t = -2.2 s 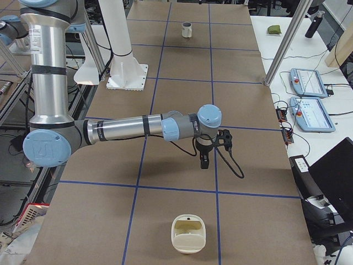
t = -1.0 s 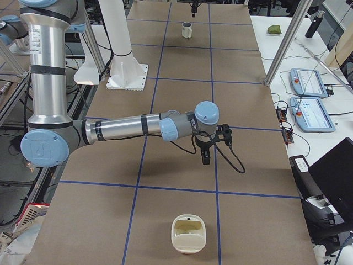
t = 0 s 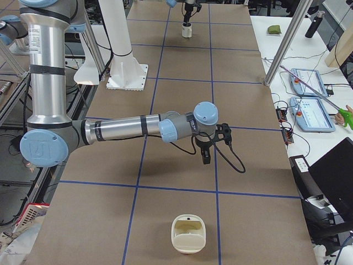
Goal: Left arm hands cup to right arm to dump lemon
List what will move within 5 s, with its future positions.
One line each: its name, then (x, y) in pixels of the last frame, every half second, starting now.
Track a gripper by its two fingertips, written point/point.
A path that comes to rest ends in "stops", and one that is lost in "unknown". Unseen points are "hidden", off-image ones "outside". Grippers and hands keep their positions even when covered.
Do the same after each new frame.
white mug: (187, 30) (191, 31) (196, 33) (201, 40) (207, 52) (211, 57) (214, 62) (212, 62) (209, 63) (207, 63) (205, 64)
left gripper: (207, 163)/(207, 162) (208, 160)/(208, 158) (210, 156)/(210, 154) (213, 143)/(213, 141) (216, 121)/(217, 119) (210, 101)/(212, 99) (205, 84)/(207, 81) (201, 77)/(201, 72) (198, 70)/(194, 62) stops
right gripper: (186, 26)/(186, 23) (191, 27)/(190, 25) (195, 28)/(194, 26) (201, 34)/(199, 33) (206, 46)/(204, 44) (210, 51)/(207, 50) (213, 56)/(209, 54) (211, 56)/(207, 54) (209, 56)/(205, 55) (206, 57)/(202, 55) (204, 57)/(200, 56)

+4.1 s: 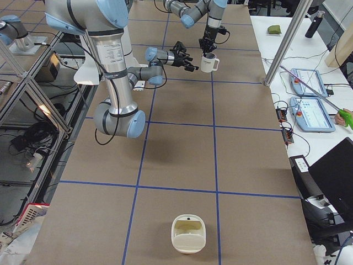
white mug: (208, 63) (206, 64) (204, 64) (203, 65) (201, 65) (199, 65) (199, 65) (200, 66) (201, 66) (209, 85) (215, 103)
left gripper: (197, 68)/(192, 59) (198, 69)/(194, 59) (199, 69)/(195, 60) (200, 70)/(196, 60) (200, 70)/(196, 62) (200, 71)/(197, 63) (201, 72)/(198, 63) (202, 72)/(199, 64) (203, 72)/(200, 64) (209, 92)/(208, 82) (214, 112)/(215, 100)
right gripper: (208, 56)/(204, 55) (206, 57)/(202, 55) (203, 58)/(199, 56) (201, 58)/(197, 56) (199, 58)/(195, 57) (198, 58)/(194, 57) (202, 55)/(196, 53) (208, 50)/(199, 47) (214, 45)/(203, 41) (216, 46)/(205, 41) (218, 46)/(207, 42)

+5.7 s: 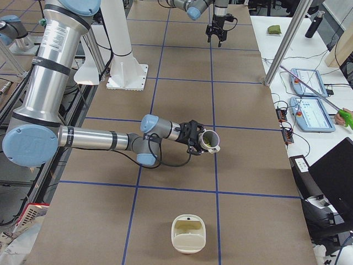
white mug: (208, 141) (205, 168) (198, 181) (191, 193) (192, 195) (194, 196) (197, 198) (198, 201) (198, 204) (199, 205) (208, 192)
yellow lemon slice: (207, 145) (202, 171) (196, 183) (189, 193) hidden hidden hidden hidden hidden (189, 222) (187, 225)
left gripper: (205, 151)/(210, 135) (200, 177)/(209, 158) (192, 189)/(203, 170) (184, 199)/(198, 181) (186, 198)/(201, 186) (189, 196)/(205, 190) (193, 194)/(209, 195) (194, 196)/(209, 200) (194, 198)/(209, 206) (196, 198)/(210, 208) (205, 187)/(218, 193)
right gripper: (220, 47)/(209, 42) (220, 46)/(209, 42) (220, 46)/(210, 41) (221, 45)/(210, 41) (221, 44)/(211, 40) (222, 44)/(211, 39) (224, 42)/(213, 38) (225, 40)/(214, 37) (226, 39)/(215, 36) stops

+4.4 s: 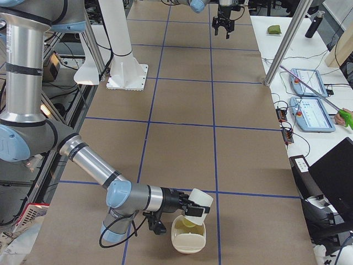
white mug: (198, 206) (207, 194) (215, 182) (224, 170) (245, 146) (247, 127) (246, 109) (234, 95) (222, 80) (212, 70) (208, 68)
yellow lemon slice: (189, 222) (187, 224) (185, 227) (183, 229) stops
left gripper: (195, 199)/(209, 210) (203, 189)/(217, 195) (212, 178)/(225, 179) (220, 168)/(234, 164) (238, 151)/(251, 137) (241, 134)/(250, 119) (242, 118)/(246, 103) (231, 103)/(234, 89) (220, 88)/(222, 76) (212, 78)/(212, 67) (208, 76)/(207, 66)
right gripper: (227, 39)/(216, 35) (228, 38)/(216, 35) (228, 38)/(217, 35) (229, 38)/(217, 34) (230, 38)/(218, 34) (230, 38)/(218, 35) (230, 39)/(218, 36) (229, 42)/(217, 38) (228, 45)/(217, 40) (223, 49)/(213, 43) (214, 55)/(206, 48)

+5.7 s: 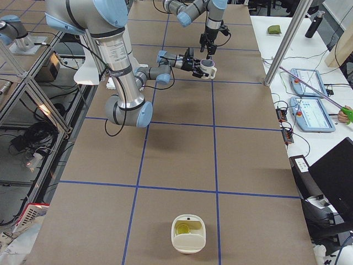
white mug: (207, 68) (207, 67) (206, 66) (206, 66) (206, 66) (206, 66) (206, 66) (207, 65) (209, 60) (208, 53) (205, 43)
left gripper: (208, 75)/(206, 66) (207, 74)/(205, 65) (207, 73)/(205, 64) (207, 73)/(205, 63) (207, 72)/(205, 63) (207, 72)/(205, 63) (207, 72)/(205, 63) (207, 74)/(205, 65) (206, 77)/(205, 68) (207, 82)/(208, 74) (212, 88)/(214, 83)
right gripper: (208, 59)/(201, 52) (207, 60)/(201, 54) (207, 62)/(200, 55) (206, 61)/(201, 56) (206, 61)/(201, 57) (205, 60)/(201, 57) (205, 60)/(202, 57) (206, 58)/(203, 56) (207, 54)/(205, 52) (207, 47)/(205, 45) (204, 36)/(203, 34)

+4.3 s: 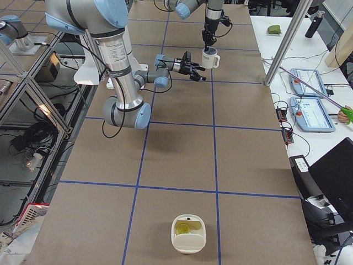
white mug: (210, 58) (206, 47) (202, 37) (200, 31) (198, 30) (196, 29) stops
left gripper: (205, 79)/(205, 70) (210, 85)/(211, 79) (215, 91)/(218, 88) (216, 104)/(220, 102) (214, 123)/(217, 121) (213, 141)/(213, 140) (212, 151)/(212, 150) (211, 153)/(211, 151) (210, 158)/(210, 156) (207, 168)/(207, 167) (206, 171)/(206, 169)
right gripper: (208, 51)/(206, 49) (205, 41)/(204, 39) (202, 30)/(201, 28) (200, 25)/(199, 23) (198, 24)/(198, 22) (197, 23)/(197, 21) (196, 23)/(196, 21) (198, 19)/(198, 17) (203, 8)/(204, 6) outside outside

